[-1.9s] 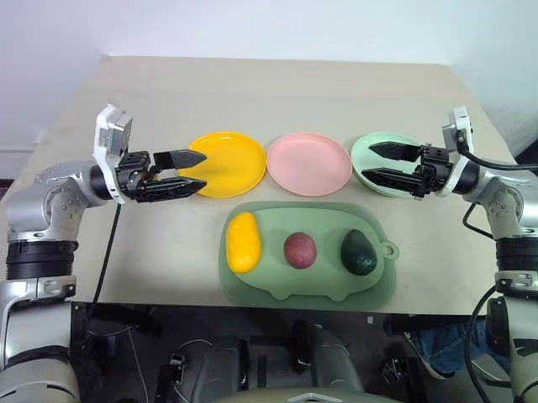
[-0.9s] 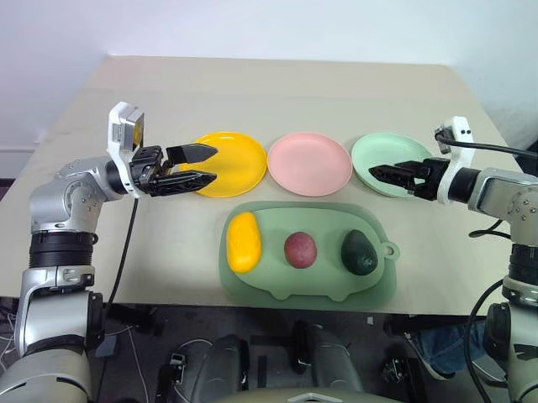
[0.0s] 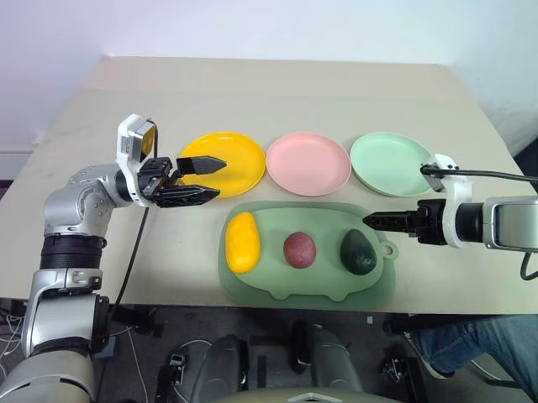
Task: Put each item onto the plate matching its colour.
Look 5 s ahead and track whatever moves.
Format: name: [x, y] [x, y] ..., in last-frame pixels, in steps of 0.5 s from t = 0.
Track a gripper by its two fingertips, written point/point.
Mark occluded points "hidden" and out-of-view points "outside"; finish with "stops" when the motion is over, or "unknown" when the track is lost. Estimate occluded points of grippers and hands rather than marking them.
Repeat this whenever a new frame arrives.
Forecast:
dark green avocado: [358, 253] [358, 253] [358, 253] [356, 252] [354, 252] [355, 254] [354, 236] [354, 219] [353, 201] [363, 182] [373, 163]
right gripper: [379, 218]/[362, 220] [373, 217]/[356, 217] [375, 224]/[361, 228] [366, 231]/[352, 237] [357, 239]/[343, 246] [351, 247]/[337, 258] [351, 230]/[336, 241] [352, 214]/[336, 224] [351, 197]/[335, 206] [360, 180]/[345, 184] [370, 164]/[355, 163]

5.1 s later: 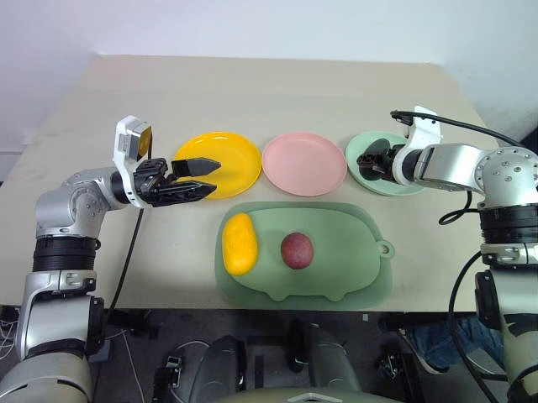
dark green avocado: [375, 160] [387, 141] [382, 145] [378, 142] stops
right gripper: [372, 161]/[356, 160] [383, 147]/[368, 143] [382, 149]/[365, 144] [382, 146]/[365, 144] [369, 161]/[353, 155] [344, 186]/[331, 174] [333, 200]/[319, 198] [323, 215]/[306, 223] [314, 226]/[295, 243] [307, 231]/[289, 251] [303, 237]/[282, 260]

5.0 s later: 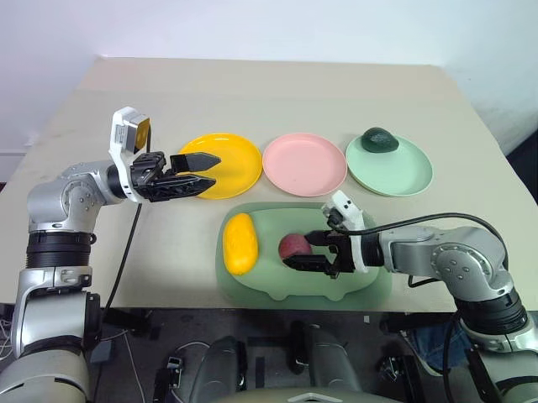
reddish purple passion fruit: [295, 251] [300, 230] [324, 162] [320, 165] [317, 167] [315, 170] [315, 169] [315, 170] [320, 173] stops
yellow mango: [240, 244] [240, 244] [240, 244] [240, 244] [240, 244] [240, 244] [240, 244] [240, 244] [244, 243] [245, 243] [251, 241]
left gripper: [221, 160]/[216, 181] [221, 158]/[216, 180] [221, 159]/[216, 180] [219, 162]/[214, 184] [219, 162]/[215, 183] [220, 162]/[216, 183] [223, 174]/[224, 193] [224, 202]/[236, 216] [219, 214]/[241, 223] [235, 230]/[255, 233] [246, 236]/[266, 241]
right gripper: [303, 237]/[282, 260] [306, 220]/[289, 235] [325, 161]/[312, 160] [324, 165]/[312, 167] [337, 173]/[329, 187] [349, 181]/[345, 207] [349, 190]/[349, 223] [344, 190]/[342, 223] [340, 191]/[337, 221] stops

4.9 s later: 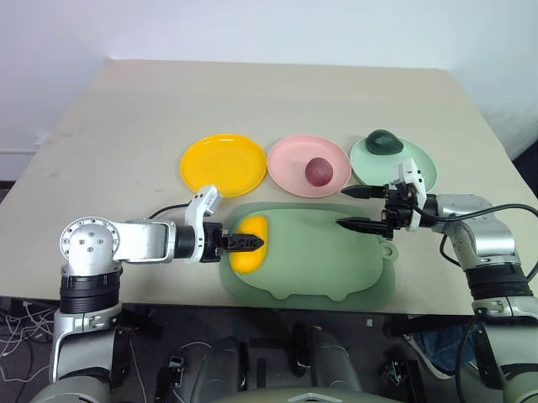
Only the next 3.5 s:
yellow mango: [249, 243] [260, 233] [210, 155] [203, 141] [204, 154] [220, 155] [214, 153] [204, 144]
left gripper: [244, 238]/[264, 243] [253, 227]/[275, 233] [210, 153]/[225, 159] [200, 141]/[217, 141] [203, 152]/[218, 147] [200, 141]/[222, 139] [182, 146]/[199, 160] [217, 178]/[213, 202]
right gripper: [340, 191]/[335, 221] [340, 190]/[335, 220] [340, 186]/[335, 217] [340, 186]/[334, 216] [339, 186]/[332, 215] [336, 184]/[330, 213] [325, 175]/[320, 205] [325, 179]/[321, 207]

